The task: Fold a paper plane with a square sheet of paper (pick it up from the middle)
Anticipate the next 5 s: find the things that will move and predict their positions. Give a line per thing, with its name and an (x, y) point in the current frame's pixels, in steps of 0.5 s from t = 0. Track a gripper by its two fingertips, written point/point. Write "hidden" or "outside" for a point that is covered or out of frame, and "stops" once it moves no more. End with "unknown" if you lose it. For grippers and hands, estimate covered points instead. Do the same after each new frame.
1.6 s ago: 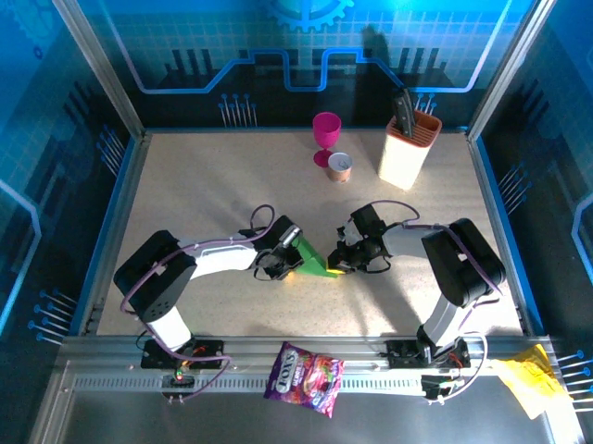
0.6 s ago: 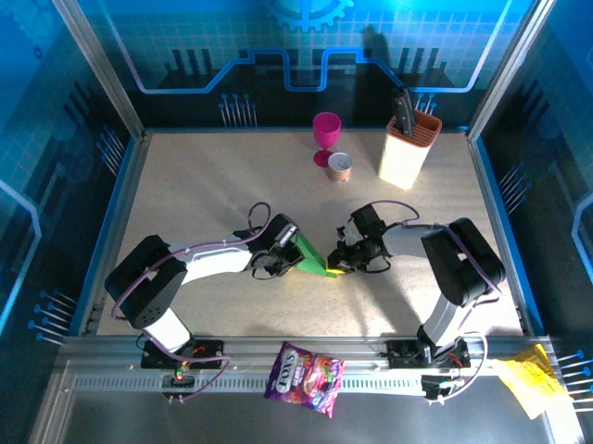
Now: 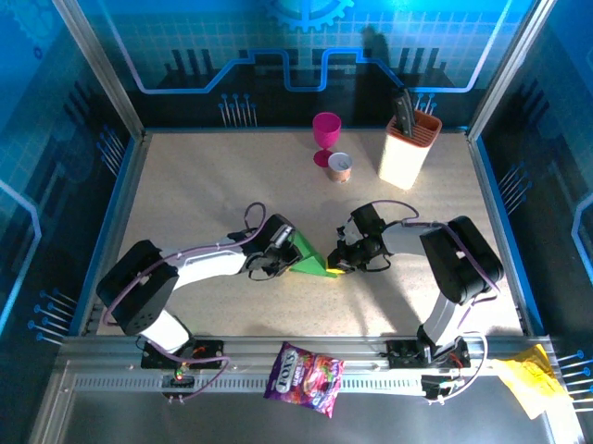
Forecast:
robot's left gripper: (290, 264)/(297, 258) (286, 264)/(294, 259) (283, 270)/(291, 264) (290, 263)/(299, 258) (299, 258)/(308, 251) (300, 260)/(311, 252) (293, 262)/(304, 255) (290, 262)/(300, 256) (287, 265)/(296, 262) stops

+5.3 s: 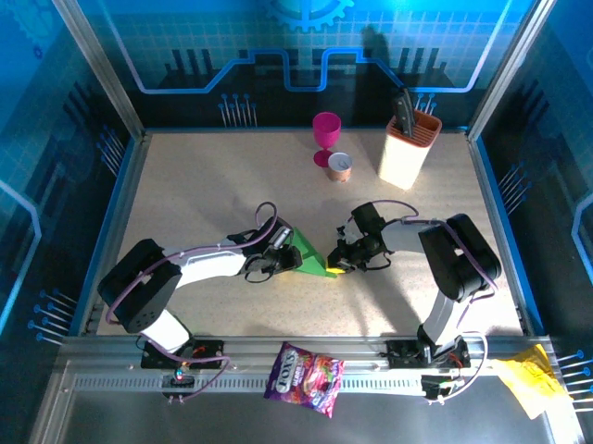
robot's left gripper: (287, 265)/(297, 262) (291, 260)/(301, 257) (287, 268)/(298, 264) (291, 263)/(300, 257) (294, 263)/(302, 258) (293, 262)/(301, 256) (297, 259)/(303, 254) (297, 262)/(302, 254) stops

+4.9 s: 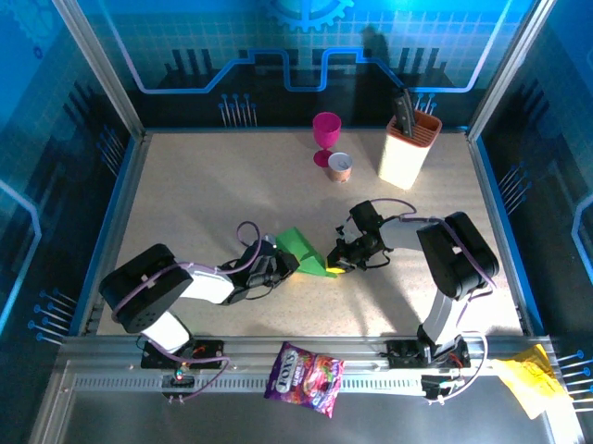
robot's right gripper: (328, 272)/(328, 272) (327, 271)/(327, 271) (324, 265)/(324, 265) (311, 273)/(312, 273) (308, 275)/(308, 275) (313, 270)/(320, 269) (307, 278)/(317, 273) (307, 280)/(317, 274) (305, 280)/(318, 271) (306, 279)/(318, 271) (311, 282)/(319, 277)

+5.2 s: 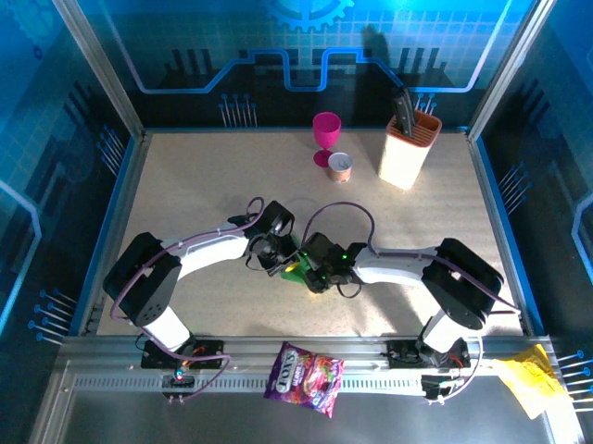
green folded paper: (296, 263) (296, 262) (295, 262) (295, 262) (294, 263) (292, 264) (292, 264) (292, 264) (289, 261) (287, 259) (284, 260)
robot's left gripper: (294, 265)/(295, 265) (294, 266)/(295, 265) (295, 264)/(296, 264) (293, 265)/(293, 264) (292, 265)/(292, 265) (291, 266)/(292, 265) (291, 266)/(292, 265) (292, 264)/(292, 264) (281, 267)/(296, 257) (276, 255)/(284, 250) (282, 259)/(283, 259)
robot's right gripper: (312, 282)/(319, 277) (314, 281)/(319, 278) (315, 281)/(316, 281) (311, 285)/(319, 281) (312, 282)/(317, 279) (312, 283)/(318, 280) (314, 282)/(320, 278) (317, 279)/(317, 279) (316, 279)/(316, 279) (312, 278)/(312, 278) (306, 279)/(306, 279)

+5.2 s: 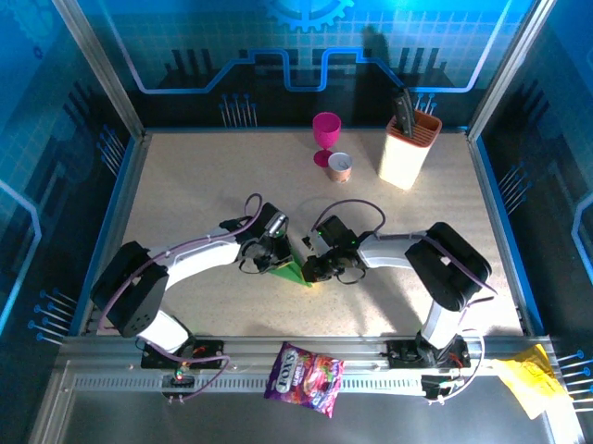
robot's left gripper: (287, 261)/(288, 261) (292, 262)/(293, 262) (289, 266)/(290, 266) (292, 263)/(293, 263) (289, 262)/(290, 261) (287, 259)/(288, 259) (287, 258)/(288, 258) (288, 249)/(289, 249) (296, 261)/(297, 261) (295, 261)/(296, 261) (289, 258)/(290, 258)

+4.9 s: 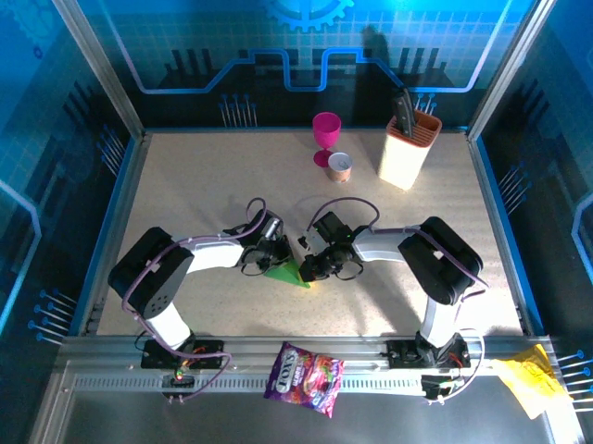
robot's left gripper: (289, 258)/(290, 258) (289, 258)/(289, 258) (287, 257)/(288, 256) (287, 257)/(288, 256) (287, 256)/(287, 256) (287, 256)/(287, 256) (288, 257)/(288, 257) (288, 257)/(288, 257) (288, 257)/(288, 257) (287, 257)/(288, 257) (277, 256)/(278, 255)
robot's right gripper: (303, 282)/(304, 282) (300, 282)/(305, 281) (320, 278)/(321, 278) (293, 265)/(294, 265) (293, 268)/(293, 268) (296, 272)/(296, 272) (304, 276)/(304, 276) (322, 278)/(322, 278) (306, 268)/(306, 268) (299, 271)/(299, 271) (300, 271)/(300, 271)

